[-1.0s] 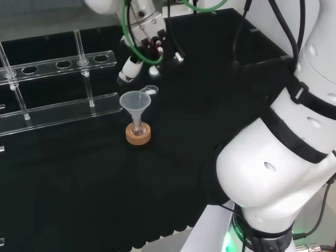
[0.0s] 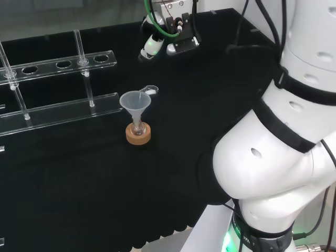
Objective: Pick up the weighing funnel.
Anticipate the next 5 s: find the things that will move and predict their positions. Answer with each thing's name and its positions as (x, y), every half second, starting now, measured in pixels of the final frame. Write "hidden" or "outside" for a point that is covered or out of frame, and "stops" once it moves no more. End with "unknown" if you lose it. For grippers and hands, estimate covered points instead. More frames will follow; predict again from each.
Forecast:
robot's hand: (145, 42) (146, 57) (147, 70) (149, 81) (151, 84) (150, 86) (151, 86) (153, 90) stops

